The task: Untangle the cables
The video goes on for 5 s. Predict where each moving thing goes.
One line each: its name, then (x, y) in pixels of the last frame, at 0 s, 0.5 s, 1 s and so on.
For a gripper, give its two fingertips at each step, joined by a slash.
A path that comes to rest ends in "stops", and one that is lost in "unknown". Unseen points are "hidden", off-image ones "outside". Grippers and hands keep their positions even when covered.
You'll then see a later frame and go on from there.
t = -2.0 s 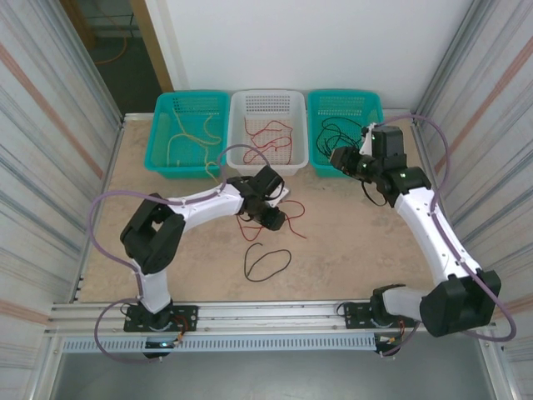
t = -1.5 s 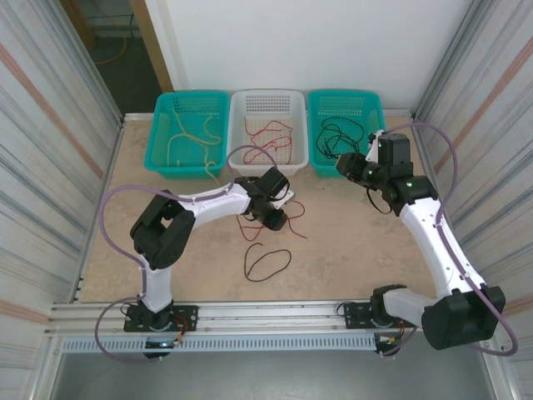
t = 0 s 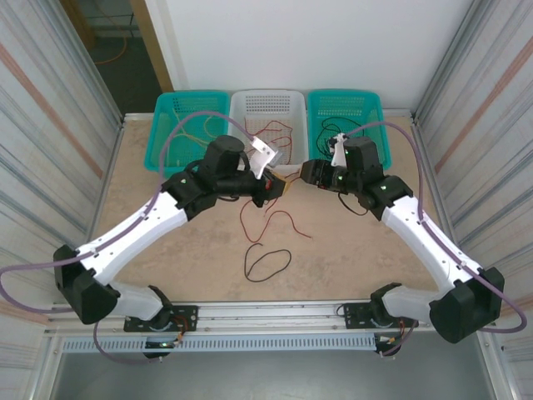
red cable: (277, 193) (270, 153) (262, 114) (264, 123) (265, 132) stops
black cable: (266, 263) (266, 263) (266, 263) (266, 263) (266, 263) (266, 263) (266, 263) (266, 263) (267, 263) (270, 251) (281, 192)
robot's left gripper: (289, 185)/(289, 186) (276, 148)/(277, 148) (264, 95)/(264, 95) (265, 91)/(266, 91) (262, 105)/(276, 105) (255, 161)/(267, 163) (257, 224)/(267, 228) (255, 261)/(262, 267) (249, 268)/(255, 272) (258, 251)/(258, 251) (259, 147)/(260, 147)
robot's right gripper: (301, 170)/(312, 173) (301, 172)/(313, 176) (299, 184)/(311, 188) (286, 195)/(298, 198) (287, 196)/(300, 198) (291, 194)/(304, 197) (292, 194)/(304, 197) (295, 194)/(308, 197) (296, 194)/(308, 197) (300, 188)/(315, 192) (294, 173)/(312, 173)

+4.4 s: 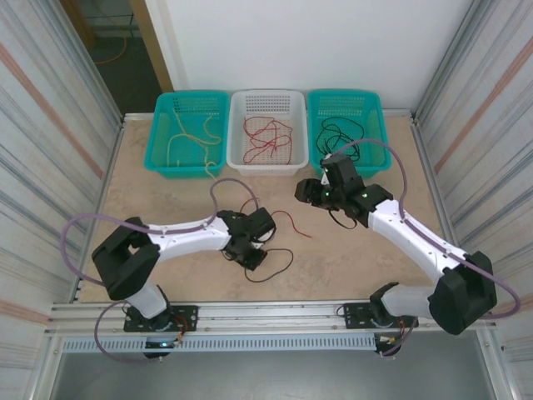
black cable: (268, 262) (279, 204) (289, 146) (273, 122) (277, 123) (295, 119) (333, 120) (341, 131) (336, 137) stops
red cable: (270, 221) (269, 220) (269, 219) (269, 218) (269, 218) (269, 218) (269, 218) (269, 218) (269, 218) (269, 218) (272, 206)
robot's left gripper: (253, 263)/(253, 264) (256, 163)/(257, 164) (262, 127)/(262, 127) (245, 118)/(246, 118) (246, 120)/(246, 120) (218, 122)/(229, 124) (221, 163)/(239, 166) (239, 197)/(253, 202) (243, 210)/(256, 216) (251, 225)/(261, 231) (260, 224)/(265, 227)
robot's right gripper: (298, 191)/(312, 195) (296, 176)/(314, 176) (287, 162)/(304, 159) (294, 156)/(295, 156) (282, 153)/(290, 151) (292, 145)/(292, 145) (344, 105)/(344, 105) (351, 107)/(358, 111) (343, 129)/(352, 135) (329, 178)/(340, 182) (330, 177)/(342, 181)

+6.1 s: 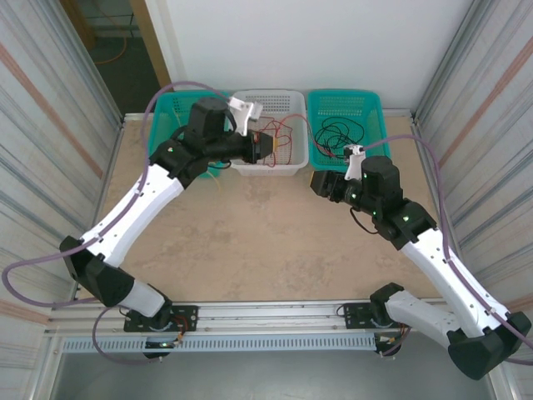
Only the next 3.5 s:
red cable: (291, 137) (285, 118) (279, 100) (271, 106) (268, 130) (267, 140) stops
robot's left gripper: (276, 144)/(276, 144) (273, 104)/(273, 105) (267, 91)/(268, 92) (263, 96)/(263, 96) (256, 107)/(266, 105) (221, 117)/(239, 118) (156, 182)/(187, 183) (146, 195)/(175, 191)
robot's right gripper: (312, 175)/(324, 176) (313, 179)/(325, 179) (312, 181)/(324, 181) (316, 184)/(328, 185) (318, 183)/(332, 184) (332, 174)/(356, 177) (372, 191)/(403, 204) (369, 193)/(398, 201)

